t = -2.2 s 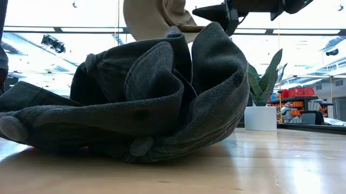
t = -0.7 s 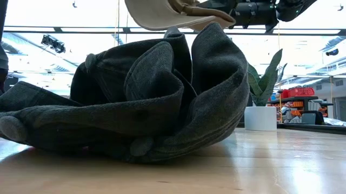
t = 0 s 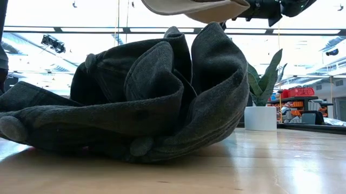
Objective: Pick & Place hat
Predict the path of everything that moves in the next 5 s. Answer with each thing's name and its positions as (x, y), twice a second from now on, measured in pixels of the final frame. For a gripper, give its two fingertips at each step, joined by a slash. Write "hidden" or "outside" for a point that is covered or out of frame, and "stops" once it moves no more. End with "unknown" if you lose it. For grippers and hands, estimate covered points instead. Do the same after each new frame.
tan baseball cap: (195, 0) (215, 12) (236, 2) (236, 0) (234, 0) hidden hidden hidden hidden hidden hidden
robot's right gripper: (200, 2)/(200, 3) outside outside outside outside outside outside outside outside outside outside

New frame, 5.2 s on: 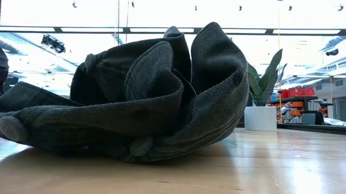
tan baseball cap: hidden hidden hidden hidden hidden hidden (219, 8) (213, 23) (205, 42) (197, 61) hidden
robot's right gripper: outside outside outside outside outside outside outside outside (182, 20)/(182, 20) (178, 44)/(178, 44) (180, 51)/(180, 51)

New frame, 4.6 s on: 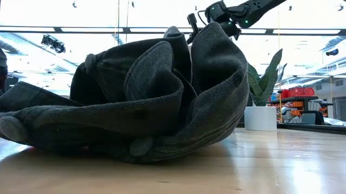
robot's right gripper: (180, 47)/(180, 47) (181, 54)/(181, 54) (179, 64)/(179, 64) (181, 72)/(181, 72) (193, 83)/(193, 83) (204, 95)/(204, 95) (210, 104)/(210, 104) (204, 102)/(210, 105) (201, 85)/(213, 91) (211, 60)/(218, 63) (218, 7)/(218, 9)

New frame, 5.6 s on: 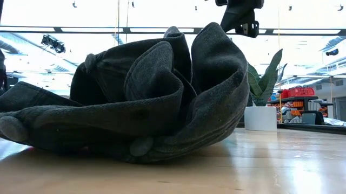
dark grey baseball cap: (131, 80) (131, 80) (131, 79) (126, 76) (115, 64) (115, 36) (116, 8) (110, 16) (90, 36) (80, 54) (82, 68)
dark grey baseball cap: (91, 108) (91, 108) (91, 108) (86, 108) (77, 108) (79, 110) (81, 111) stops
dark grey baseball cap: (181, 108) (181, 108) (181, 108) (178, 109) (171, 110) (173, 111) stops
robot's left gripper: outside (114, 28)/(80, 8) (130, 78)/(91, 77) (119, 89)/(101, 89) (84, 64)/(83, 64) (114, 5)/(114, 5) outside outside (103, 22)/(103, 22) (91, 38)/(91, 38) (97, 50)/(97, 50)
robot's right gripper: (220, 30)/(221, 32) (219, 29)/(220, 31) (218, 27)/(218, 29) (219, 24)/(219, 26) (217, 22)/(217, 24) (212, 20)/(212, 22) (211, 19)/(211, 21) (209, 17)/(209, 19) (207, 14)/(207, 16) (199, 6)/(200, 8) (197, 6)/(197, 8)

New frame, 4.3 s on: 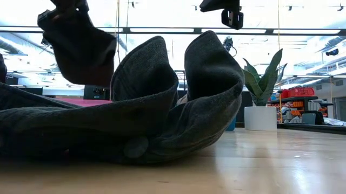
dark grey baseball cap: (80, 47) (80, 65) (85, 74) (85, 82) (85, 89) (84, 97) (84, 99) (84, 99) (86, 91) (84, 97) (82, 99)
robot's left gripper: (95, 30)/(95, 30) (95, 45)/(95, 45) (104, 58)/(105, 58) (103, 71)/(103, 71) (99, 86)/(100, 86) (100, 92)/(101, 91) (98, 95)/(99, 95) (98, 96)/(99, 95) (104, 81)/(114, 72) (91, 89)/(110, 75) (67, 88)/(90, 76)
robot's right gripper: (202, 9)/(202, 11) (198, 4)/(198, 7) (194, 5)/(195, 8) (193, 5)/(194, 7) (193, 5)/(194, 7) (193, 5)/(194, 7) (193, 6)/(194, 8) (193, 6)/(194, 8) outside/(196, 14) outside/(199, 18) outside/(200, 20)

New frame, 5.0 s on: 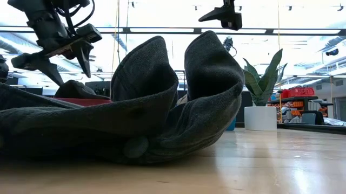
dark grey baseball cap: (81, 112) (81, 112) (81, 112) (81, 112) (81, 112) (83, 110) (93, 95) (100, 37) (133, 11) (147, 0) (152, 0)
dark grey baseball cap: (176, 112) (176, 112) (176, 112) (176, 112) (176, 112) (177, 113) (176, 116) (138, 121) (131, 122) stops
robot's left gripper: (67, 88)/(90, 76) (90, 42)/(104, 25) (93, 8)/outside (1, 56)/outside outside outside outside outside outside outside outside
robot's right gripper: outside/(200, 20) (213, 12)/(222, 37) (217, 20)/(226, 42) (213, 18)/(221, 40) (214, 17)/(221, 40) (214, 15)/(221, 39) (212, 13)/(218, 37) (210, 14)/(215, 37) outside outside outside

